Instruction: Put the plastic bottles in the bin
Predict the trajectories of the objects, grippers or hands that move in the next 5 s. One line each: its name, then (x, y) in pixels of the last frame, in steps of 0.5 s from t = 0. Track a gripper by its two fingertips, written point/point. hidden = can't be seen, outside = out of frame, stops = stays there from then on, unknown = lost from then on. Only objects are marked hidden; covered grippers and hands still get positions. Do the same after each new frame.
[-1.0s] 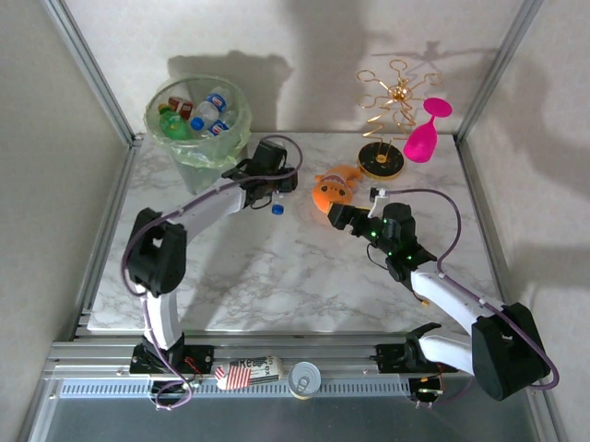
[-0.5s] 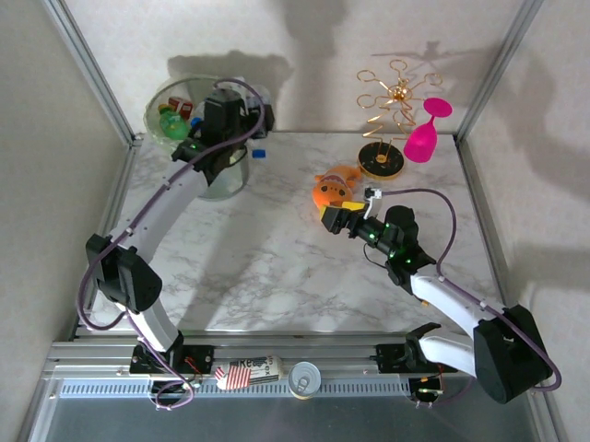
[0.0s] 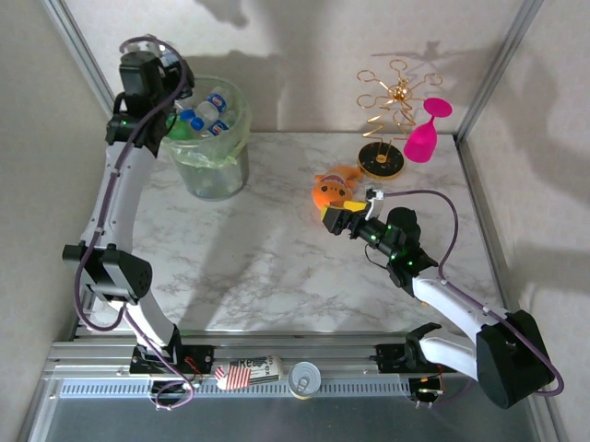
clear plastic bottle with blue cap and pale blue label: (175, 81) (177, 97) (179, 106) stops
robot's left gripper: (167, 74)/(183, 67) (160, 94)/(175, 87) (160, 109)/(190, 94) (140, 92)/(173, 75) (187, 128)/(219, 115) (175, 194)/(206, 181) (164, 204)/(197, 191) (165, 216)/(198, 206) (157, 218)/(189, 207) stops
robot's right gripper: (323, 208)/(344, 204) (325, 208)/(346, 205) (326, 208)/(348, 205) (330, 205)/(353, 204) (346, 201)/(373, 206) (391, 190)/(423, 198) (398, 203)/(429, 211) (401, 211)/(433, 218) stops

